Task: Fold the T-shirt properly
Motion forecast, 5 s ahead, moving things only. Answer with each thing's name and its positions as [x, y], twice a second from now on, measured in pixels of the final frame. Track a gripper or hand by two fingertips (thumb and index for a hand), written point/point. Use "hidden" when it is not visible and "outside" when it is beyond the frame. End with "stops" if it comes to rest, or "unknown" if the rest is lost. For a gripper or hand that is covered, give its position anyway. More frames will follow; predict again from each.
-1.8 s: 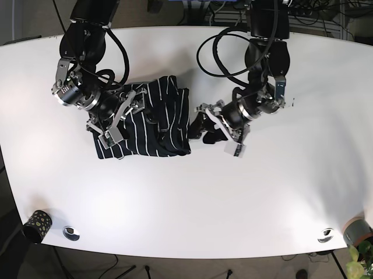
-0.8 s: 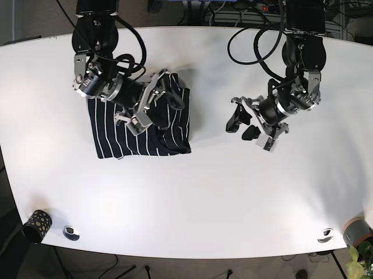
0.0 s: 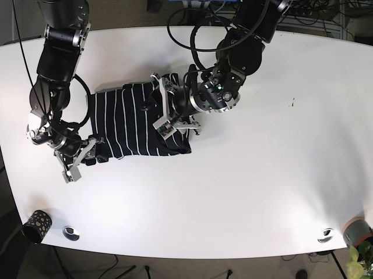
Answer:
navy T-shirt with white stripes: [142, 120] [141, 119] [153, 127] [184, 131] [201, 130] [200, 130] [201, 131] [270, 141] [312, 129] [353, 116] [361, 113]
robot's left gripper: [157, 126]/[146, 112] [168, 115]/[157, 102] [198, 141]/[186, 130] [231, 181]/[217, 172] [225, 174]/[211, 164] [206, 158]/[181, 147] [214, 142]/[191, 132] [283, 144]/[261, 138] [355, 133]/[335, 126] outside/[365, 118] outside/[371, 129]
robot's right gripper: [105, 159]/[94, 161] [104, 149]/[96, 151] [108, 132]/[100, 135] [153, 113]/[146, 119] [182, 110]/[174, 116] [148, 123]/[139, 128] [140, 123]/[131, 128] [138, 125]/[129, 129] [138, 129]/[129, 134] [136, 130]/[127, 135] [133, 131]/[123, 136]

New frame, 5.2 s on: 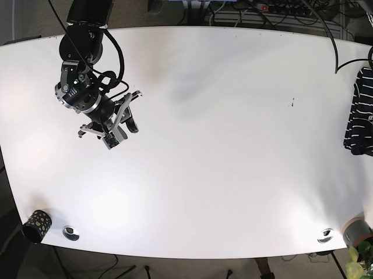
olive green T-shirt: hidden hidden [236, 269] [244, 269] [252, 268] [238, 241] [219, 206] [209, 192] [202, 182] [197, 171] [190, 153]
hand on the left: outside outside outside outside outside outside [105, 194]/[113, 184] [122, 196]/[123, 180] [102, 146]/[99, 135] [118, 171]/[101, 156] [118, 153]/[100, 133]
hand on the right: outside outside outside outside outside outside outside [274, 186]/[280, 160] [287, 144]/[291, 129] [284, 143]/[292, 128] [273, 155]/[291, 136]
robot's left gripper: outside/[372, 138] [358, 150]/[338, 143] [351, 164]/[331, 157] [351, 170]/[328, 166] [309, 144]/[283, 140] [288, 94]/[260, 88] [282, 38]/[254, 33] outside [276, 1]/outside [276, 14]/[254, 9] [278, 36]/[255, 31]
robot's right gripper: [133, 131]/[123, 136] [132, 131]/[123, 136] [132, 128]/[123, 133] [130, 144]/[121, 150] [108, 148]/[98, 152] [96, 99]/[86, 102] [103, 42]/[94, 45] [114, 5]/[105, 7] [117, 1]/[110, 2] [107, 3]/[99, 4] [96, 34]/[87, 35]

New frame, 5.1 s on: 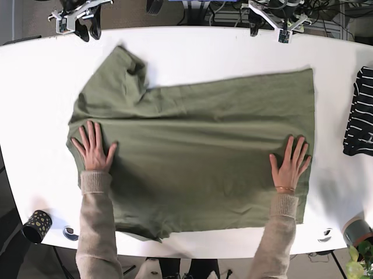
navy T-shirt with white stripes: [361, 113] [361, 113] [361, 113] [361, 113] [362, 111] [364, 116] [363, 153] hidden hidden hidden hidden
olive green T-shirt: [188, 149] [187, 149] [190, 154] [190, 156] stops
hand on the left: [115, 143]/[97, 123] [128, 198]/[103, 178] [119, 226]/[93, 222] [122, 249]/[119, 242] [143, 258]/[135, 247] [139, 261]/[127, 251] [161, 251]/[156, 245] [179, 251]/[181, 251] [211, 244]/[220, 243] [243, 234]/[254, 227] outside
hand on the right: [272, 155]/[291, 137] [263, 189]/[284, 169] [262, 202]/[282, 184] [273, 200]/[290, 181] [330, 171]/[343, 153] [360, 156]/[366, 138] [367, 201]/[372, 193] outside outside outside outside
robot's left gripper: [278, 39]/[255, 34] [292, 58]/[262, 55] [298, 72]/[267, 70] [299, 82]/[268, 80] [299, 87]/[267, 85] [300, 87]/[268, 85] [307, 83]/[277, 84] [308, 86]/[278, 87] [323, 88]/[295, 94] [335, 85]/[313, 93] [330, 88]/[309, 96]
robot's right gripper: [96, 40]/[87, 41] [99, 58]/[88, 60] [96, 74]/[80, 74] [93, 74]/[82, 70] [112, 73]/[102, 68] [125, 74]/[114, 70] [126, 58]/[118, 55] [130, 52]/[126, 51] [129, 51]/[128, 51] [128, 53]/[128, 53] [128, 55]/[128, 55]

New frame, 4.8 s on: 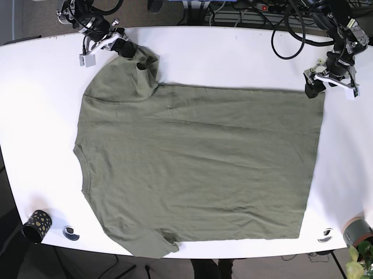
olive green T-shirt: [190, 158] [190, 158] [190, 154] [190, 148] [191, 142] [191, 120] [195, 124] [199, 128] [199, 134] [199, 138] [199, 140]
robot's left gripper: [332, 83]/[312, 93] [323, 94]/[308, 100] [313, 99]/[313, 99] [318, 91]/[318, 91] [313, 76]/[313, 76] [318, 48]/[318, 48] [313, 68]/[312, 68] [312, 103]/[311, 103] [314, 119]/[314, 119] [321, 130]/[320, 130] [326, 133]/[325, 133]
robot's right gripper: [128, 54]/[128, 54] [128, 56]/[128, 56] [126, 58]/[125, 58] [117, 62]/[117, 61] [108, 42]/[107, 41] [101, 19]/[100, 19] [102, 34]/[102, 34] [100, 77]/[99, 77] [93, 111]/[92, 111] [95, 131]/[95, 130] [100, 137]/[99, 137]

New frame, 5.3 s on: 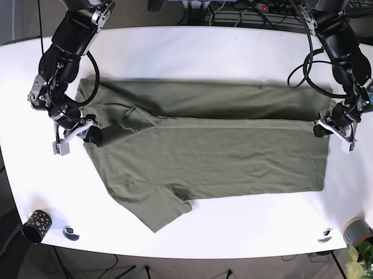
olive green T-shirt: [199, 141] [199, 141] [199, 141] [199, 141] [199, 141] [199, 141] [200, 136] [201, 122] [202, 108] [203, 97] [203, 97]
robot's left gripper: [323, 137]/[320, 137] [332, 145]/[310, 145] [333, 127]/[309, 122] [333, 112]/[308, 106] [329, 108]/[305, 103] [324, 106]/[314, 104] [321, 104]/[318, 104] [325, 86]/[323, 85] [335, 64]/[332, 63] [337, 58]/[334, 57] [346, 71]/[325, 64]
robot's right gripper: [98, 140]/[94, 140] [88, 137]/[68, 135] [83, 97]/[68, 98] [92, 86]/[76, 87] [91, 82]/[75, 83] [90, 85]/[82, 85] [86, 89]/[85, 89] [84, 70]/[83, 70] [85, 42]/[84, 43] [85, 38]/[69, 39] [74, 44]/[56, 46]

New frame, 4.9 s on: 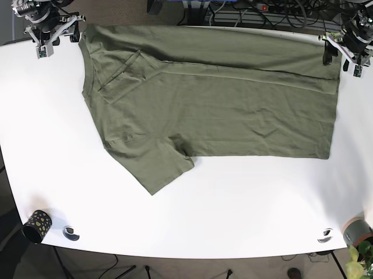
olive green T-shirt: [203, 97] [203, 97] [203, 97] [203, 97] [203, 97] [203, 97] [203, 97] [204, 97] [204, 97] [205, 95] [205, 86]
robot's left gripper: [344, 67]/[327, 62] [346, 98]/[324, 91] [345, 132]/[323, 128] [336, 149]/[316, 148] [333, 153]/[312, 152] [338, 155]/[318, 155] [335, 155]/[316, 157] [322, 156]/[321, 156] [325, 162]/[324, 162] [324, 157]/[323, 157] [331, 138]/[330, 138]
robot's right gripper: [73, 41]/[56, 43] [77, 73]/[60, 75] [85, 117]/[68, 120] [94, 153]/[80, 154] [114, 152]/[100, 153] [129, 153]/[121, 154] [127, 151]/[127, 151] [127, 152]/[127, 152] [124, 156]/[124, 156] [116, 157]/[115, 157] [99, 139]/[98, 139]

